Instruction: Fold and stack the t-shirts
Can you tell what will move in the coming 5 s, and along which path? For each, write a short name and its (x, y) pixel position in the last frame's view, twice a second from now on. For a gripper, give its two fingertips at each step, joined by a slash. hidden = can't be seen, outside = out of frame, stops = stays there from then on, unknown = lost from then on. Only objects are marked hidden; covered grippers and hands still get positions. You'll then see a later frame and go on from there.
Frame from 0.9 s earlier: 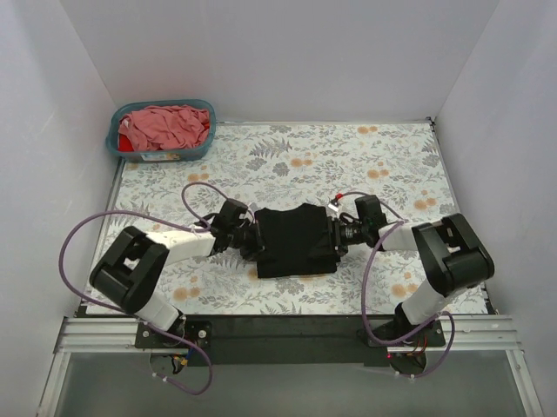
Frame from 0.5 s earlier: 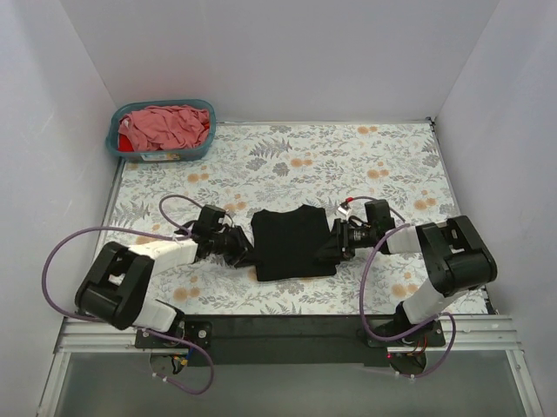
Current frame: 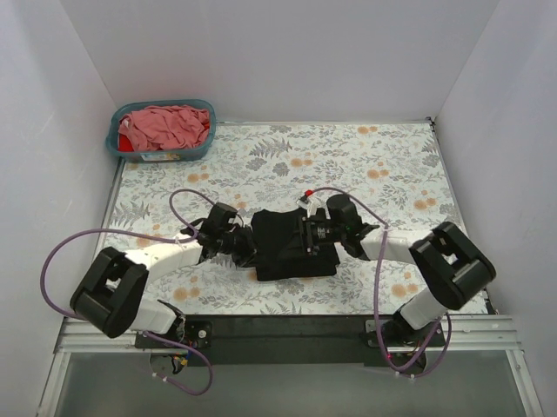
folded black t-shirt: (293, 243) (293, 245) (293, 245) (293, 245) (293, 245) (293, 245) (293, 245) (293, 245) (264, 234) (198, 212) (160, 205)
robot's left gripper: (270, 263)/(271, 262) (261, 277)/(262, 276) (265, 217)/(266, 215) (262, 217)/(263, 215) (237, 212)/(250, 203) (222, 251)/(239, 242) (234, 260)/(250, 252) (251, 262)/(263, 256) (232, 243)/(235, 242) (164, 218)/(166, 218) (121, 214)/(123, 213)
robot's right gripper: (277, 255)/(281, 256) (279, 268)/(283, 269) (306, 207)/(308, 210) (315, 209)/(318, 213) (324, 227)/(329, 230) (332, 249)/(345, 249) (326, 254)/(339, 253) (326, 253)/(340, 251) (328, 242)/(342, 239) stops

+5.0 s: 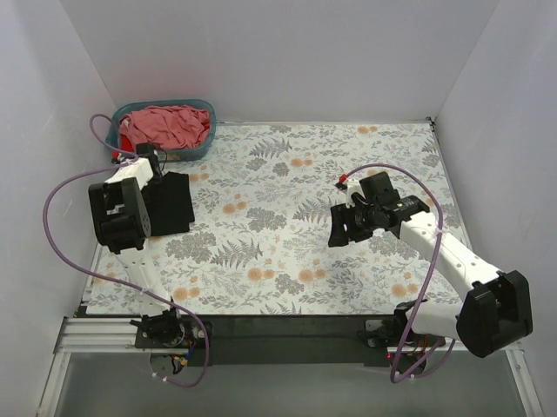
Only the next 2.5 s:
folded black t-shirt: (158, 205) (139, 202) stops
robot's left gripper: (119, 214)/(121, 213) (100, 204)/(105, 203) (112, 201)/(126, 194) (192, 171)/(216, 158) (129, 219)/(157, 199) (140, 234)/(165, 214)
robot's right gripper: (329, 244)/(342, 239) (326, 239)/(340, 236) (328, 235)/(342, 232) (347, 212)/(373, 209) (397, 204)/(432, 206) (402, 217)/(437, 220)

